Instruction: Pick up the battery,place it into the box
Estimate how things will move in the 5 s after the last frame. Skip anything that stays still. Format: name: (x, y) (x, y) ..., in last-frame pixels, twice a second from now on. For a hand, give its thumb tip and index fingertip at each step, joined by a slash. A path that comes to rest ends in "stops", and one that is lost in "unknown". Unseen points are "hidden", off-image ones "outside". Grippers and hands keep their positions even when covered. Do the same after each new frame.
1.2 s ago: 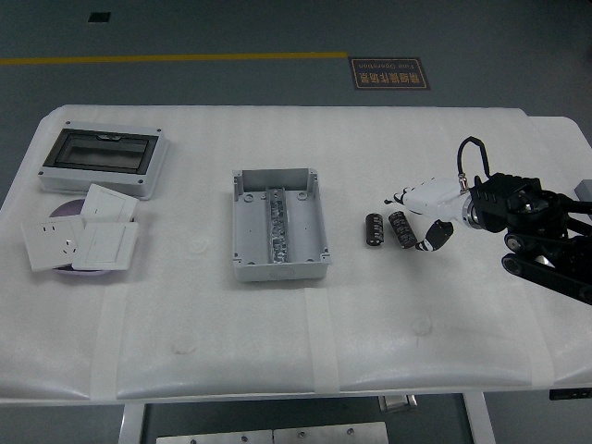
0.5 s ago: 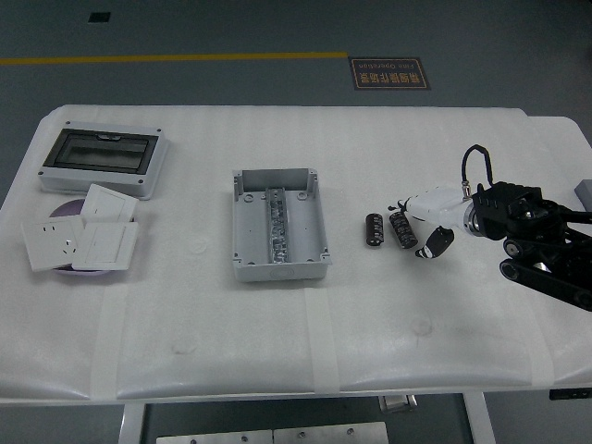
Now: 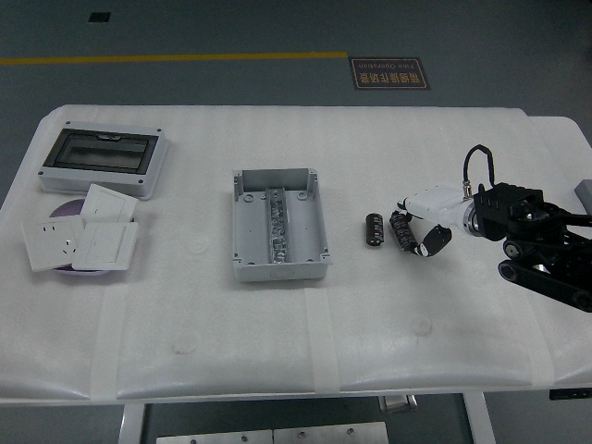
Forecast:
black cylindrical battery: (403, 231) (373, 195) (321, 159) (265, 185) (253, 238) stops
black cylindrical battery: (374, 229) (374, 229) (374, 229) (374, 229) (374, 229) (374, 229) (374, 229) (375, 229) (377, 234) (377, 230) (353, 189)
white and black robot hand: (413, 250)/(400, 208) (381, 217)/(370, 171) (326, 184)/(316, 134) (277, 203)/(265, 145) (304, 233)/(300, 166) (358, 247)/(356, 186) (368, 251)/(367, 193) (370, 258)/(370, 199) (375, 256)/(375, 210) (378, 245)/(378, 210) (354, 206)/(357, 167)

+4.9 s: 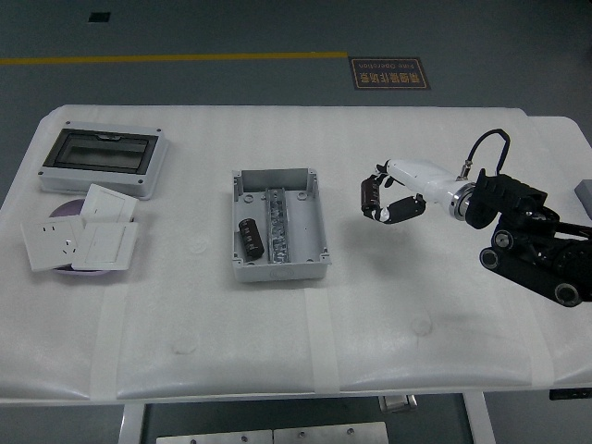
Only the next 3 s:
black cylindrical battery: (370, 197) (302, 189) (287, 227) (306, 246) stops
white and black robot hand: (371, 214)/(374, 177) (303, 210)/(303, 166) (274, 242)/(273, 187) (301, 223)/(309, 154) (381, 174)/(406, 112) (459, 142)/(498, 98) (496, 121)/(539, 86)

